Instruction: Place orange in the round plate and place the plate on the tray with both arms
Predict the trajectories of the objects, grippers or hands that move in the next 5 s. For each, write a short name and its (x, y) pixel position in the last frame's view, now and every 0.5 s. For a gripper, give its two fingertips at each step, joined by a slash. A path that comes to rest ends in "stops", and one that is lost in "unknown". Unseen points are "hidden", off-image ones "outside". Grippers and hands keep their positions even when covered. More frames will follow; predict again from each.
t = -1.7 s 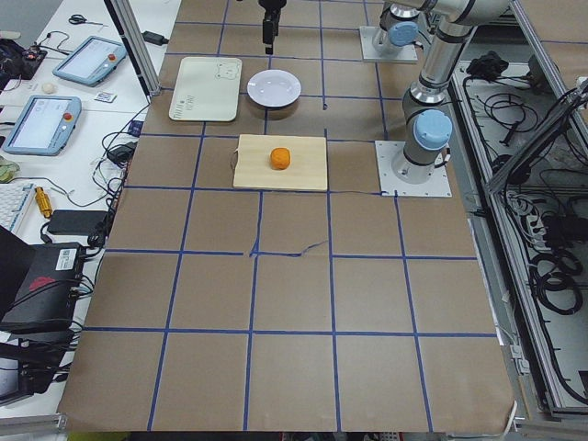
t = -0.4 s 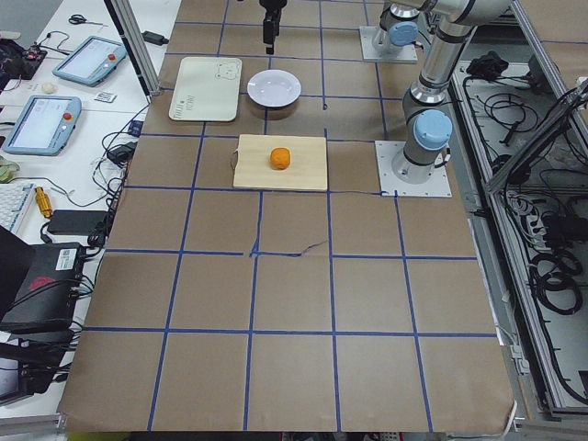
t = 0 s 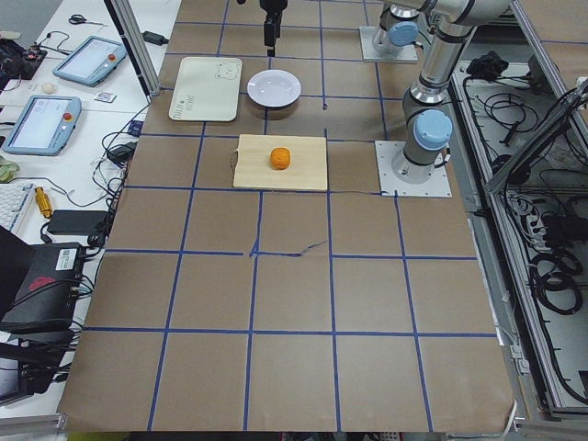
orange: (280, 158) (280, 158) (280, 158) (277, 156) (274, 153) (271, 149) (275, 118) (279, 88) stops
robot's left gripper: (272, 57)/(277, 40) (280, 83)/(282, 65) (281, 125)/(282, 107) (287, 156)/(286, 138) (286, 165)/(285, 150) (276, 155)/(276, 141) (271, 115)/(271, 102) (285, 88)/(284, 75) (287, 88)/(287, 74) (280, 89)/(280, 71) (273, 72)/(274, 55)

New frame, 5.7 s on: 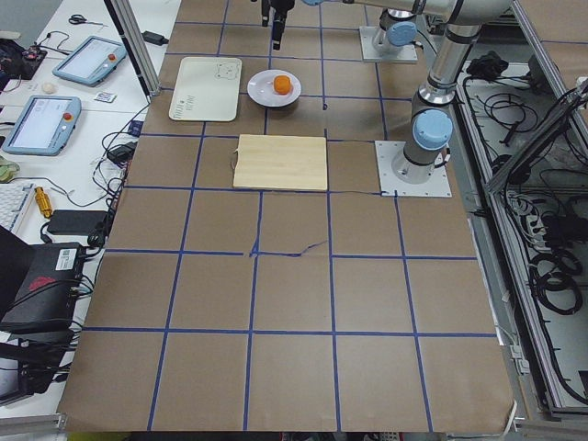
robot's left gripper: (277, 50)/(281, 34) (272, 65)/(275, 48) stops
robot's right gripper: (268, 28)/(270, 23) (272, 57)/(273, 54) (274, 69)/(275, 68) (278, 76)/(279, 74) (280, 80)/(281, 78) (279, 80)/(280, 78) (275, 77)/(276, 75) (276, 79)/(277, 76) (277, 81)/(279, 79) stops

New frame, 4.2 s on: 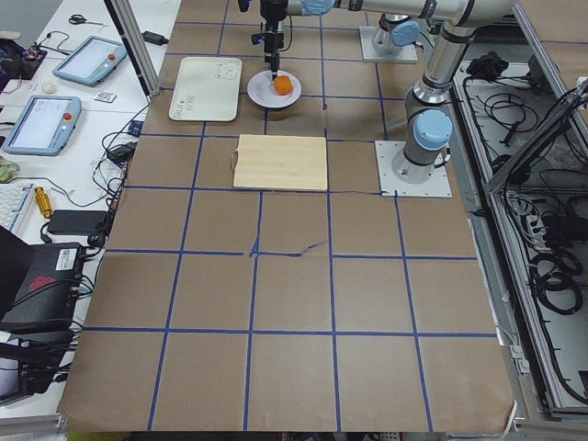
orange: (283, 85) (282, 84) (279, 82) (267, 78) (255, 74) (242, 73) (228, 80) (215, 86) (203, 83) stops
white round plate: (274, 89) (274, 89) (271, 88) (258, 82) (245, 76) (233, 74) (220, 78) (209, 83) stops
robot's right gripper: (278, 82)/(279, 80) (279, 84)/(280, 82) (279, 84)/(279, 83) (276, 81)/(276, 81) (260, 71)/(260, 71) (233, 68)/(233, 68) (219, 74)/(219, 74) (216, 71)/(219, 70) (214, 47)/(219, 42) (233, 12)/(237, 1) outside

